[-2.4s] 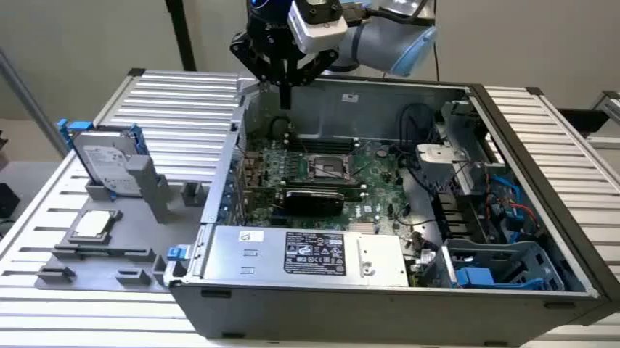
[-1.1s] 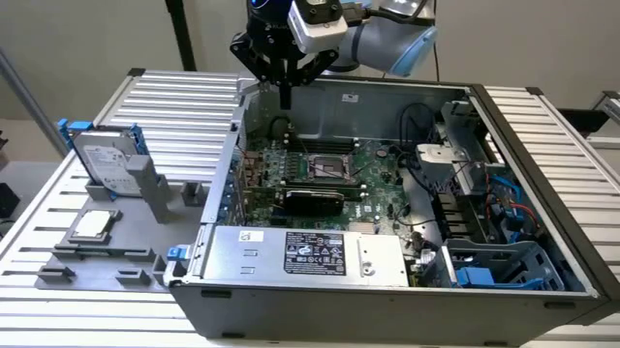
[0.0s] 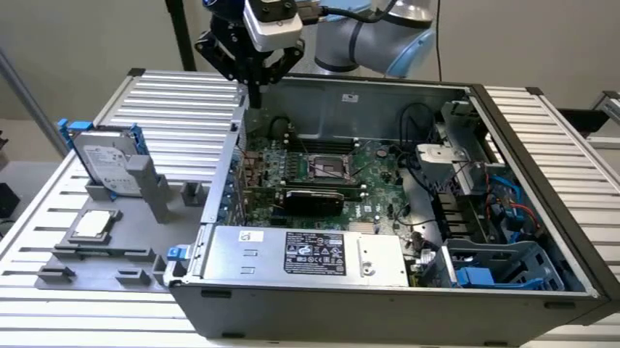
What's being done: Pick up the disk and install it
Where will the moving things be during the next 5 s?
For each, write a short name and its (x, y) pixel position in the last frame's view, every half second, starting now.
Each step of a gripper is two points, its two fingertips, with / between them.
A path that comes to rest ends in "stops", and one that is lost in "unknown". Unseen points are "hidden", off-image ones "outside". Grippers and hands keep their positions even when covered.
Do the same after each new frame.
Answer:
gripper: (264, 105)/(264, 105) (247, 105)/(247, 105) (230, 105)/(230, 105) (212, 104)/(212, 104) (195, 104)/(195, 104) (177, 104)/(177, 104) (160, 104)/(160, 104) (143, 104)/(143, 104) (128, 104)/(128, 104) (113, 104)/(113, 104) (98, 104)/(98, 104)

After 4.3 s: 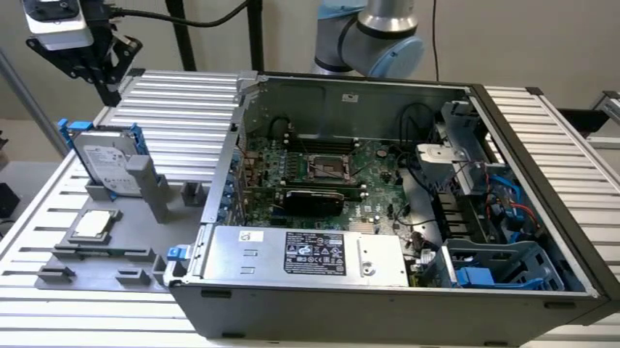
gripper: (118, 104)/(118, 104) (104, 104)/(104, 104) (90, 104)/(90, 104) (77, 104)/(77, 104) stops

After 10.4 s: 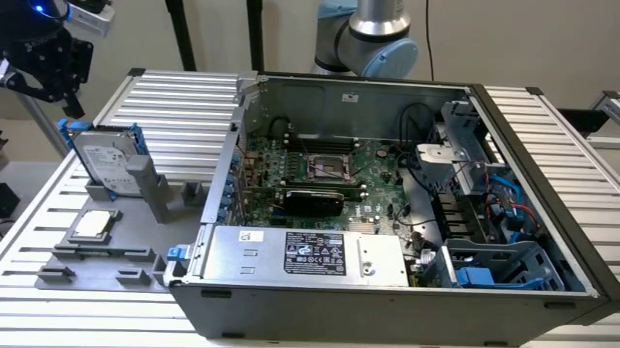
gripper: (77, 116)/(77, 116) (78, 117)/(78, 117) (78, 118)/(78, 118) (77, 118)/(77, 118) (86, 94)/(54, 129) (86, 95)/(55, 130) (87, 98)/(57, 132) (89, 101)/(60, 136) (92, 105)/(63, 140) (94, 109)/(67, 145) (96, 114)/(70, 150)

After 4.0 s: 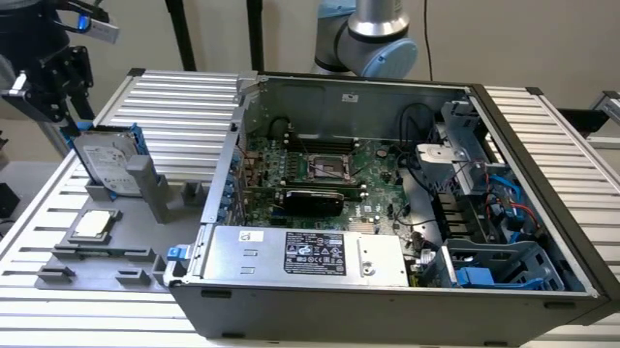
gripper: (92, 105)/(63, 140) (94, 109)/(67, 145) (96, 114)/(70, 150) (98, 119)/(73, 154) (100, 123)/(76, 159) (97, 135)/(84, 156) (93, 149)/(93, 149) (92, 149)/(92, 149) stops

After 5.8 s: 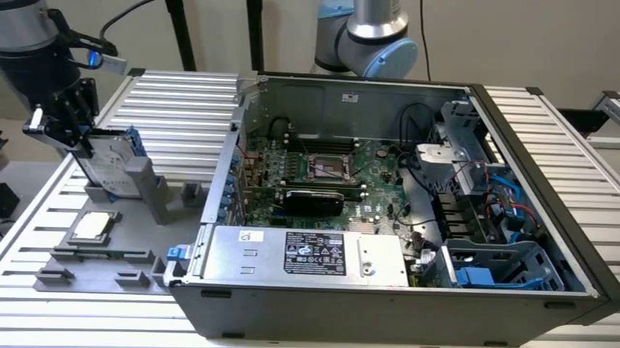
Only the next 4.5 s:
hard disk in blue caddy: (111, 164) (111, 163) (108, 156) (104, 148) (100, 138) (96, 127) (95, 115) (97, 104) (106, 94) (111, 87)
gripper: (90, 153)/(90, 153) (89, 152)/(89, 152) (86, 146)/(86, 146) (80, 135)/(80, 135) (74, 123)/(74, 123) (70, 110)/(70, 110) (67, 98)/(67, 98) (70, 87)/(70, 87) (80, 75)/(80, 75) (91, 64)/(91, 64)

